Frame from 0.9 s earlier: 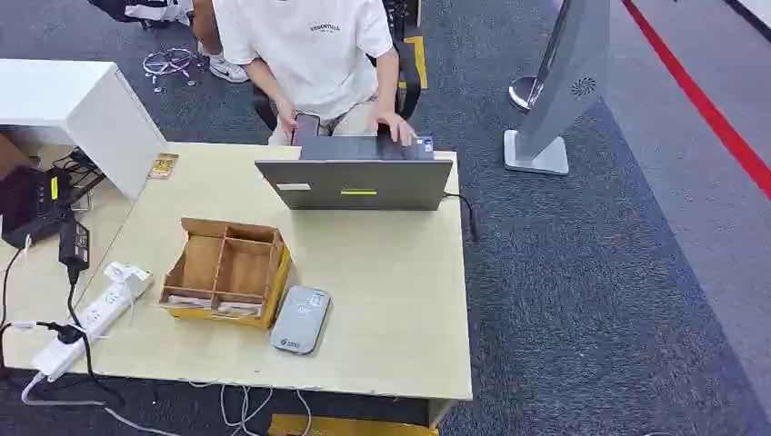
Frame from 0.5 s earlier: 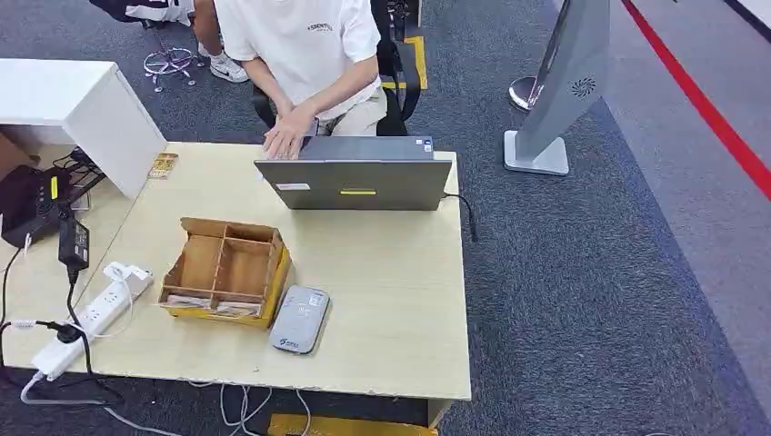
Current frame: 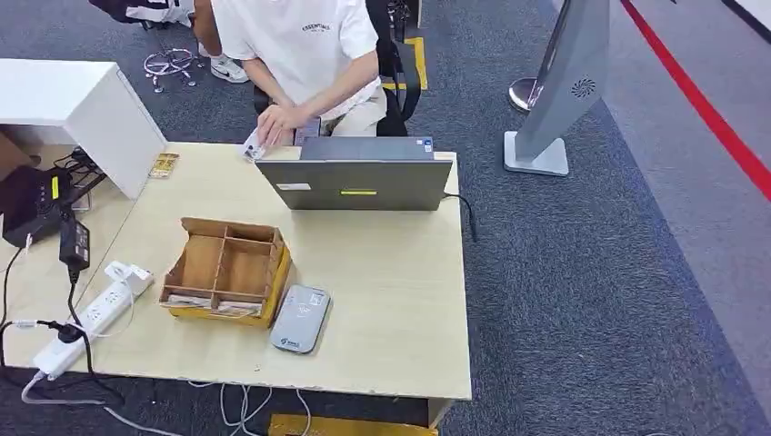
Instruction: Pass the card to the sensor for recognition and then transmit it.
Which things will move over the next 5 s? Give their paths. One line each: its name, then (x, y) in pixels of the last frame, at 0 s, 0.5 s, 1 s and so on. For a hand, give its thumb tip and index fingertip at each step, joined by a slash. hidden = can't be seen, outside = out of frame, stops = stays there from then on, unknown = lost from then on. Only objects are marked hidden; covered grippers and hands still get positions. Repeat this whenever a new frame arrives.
white card: (253, 146) (165, 126) (134, 122) (104, 118) hidden (261, 195) hidden (290, 300) (292, 305) hidden hidden
black smartphone: (306, 130) (306, 130) (304, 130) (301, 129) (297, 128) (296, 123) (296, 121) stops
robot hand: outside outside outside (79, 123)/(72, 89) (96, 116)/(89, 84) (188, 161)/(186, 136) (275, 257)/(280, 235) (292, 304)/(299, 287) (295, 319)/(302, 305) (247, 232)/(247, 214) (154, 139)/(147, 114)
human hand on the left: (296, 124)/(292, 136) (300, 125)/(292, 136) (297, 125)/(289, 136) (294, 125)/(287, 136) (289, 121)/(282, 132) (291, 115)/(281, 125) (294, 115)/(282, 124) (291, 117)/(279, 125) (286, 117)/(277, 125) stops
human hand on the right: (257, 133)/(260, 145) (184, 119)/(187, 126) (148, 116)/(147, 123) (112, 112)/(107, 120) (206, 92)/(201, 102) (321, 103)/(321, 113) (336, 126)/(341, 136) (335, 126)/(340, 136) (336, 125)/(340, 135) (291, 107)/(290, 124) (179, 118)/(173, 101)

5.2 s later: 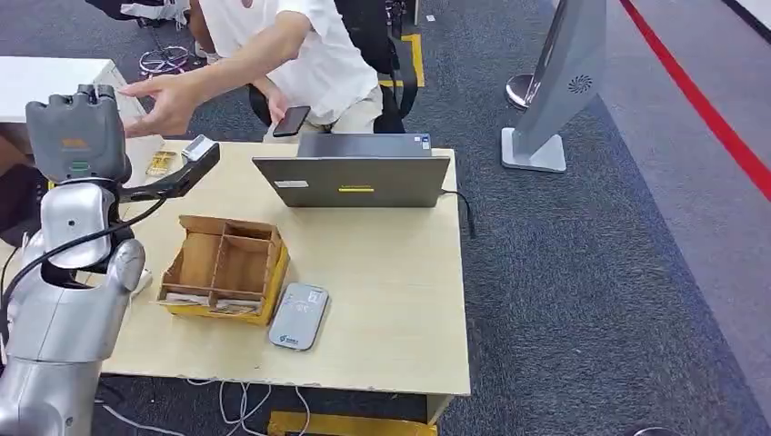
white card: hidden (184, 141) (251, 169) stops
brown card: (239, 310) (239, 310) (239, 310) (239, 310) (239, 310) (239, 310) (239, 310) (238, 310) (232, 294) (212, 247) (185, 189)
robot hand: (113, 117)/(106, 90) (162, 151)/(152, 98) (215, 231)/(211, 158) (230, 297)/(241, 245) (226, 300)/(234, 246) (223, 304)/(228, 247) (223, 308)/(228, 253) (229, 313)/(234, 274) (226, 299)/(227, 279) (206, 254)/(204, 234) (177, 196)/(173, 176)
human hand on the right: (124, 133)/(118, 90) (188, 130)/(191, 140) (266, 139)/(271, 147) (296, 125)/(304, 133) (335, 131)/(351, 141) (374, 136)/(397, 148) (397, 140)/(425, 153) (396, 141)/(424, 154) (396, 141)/(424, 154) (360, 136)/(382, 150) (270, 125)/(277, 139)
background person's hand: outside (163, 28)/(165, 37) (151, 41)/(149, 51) (143, 43)/(141, 54) stops

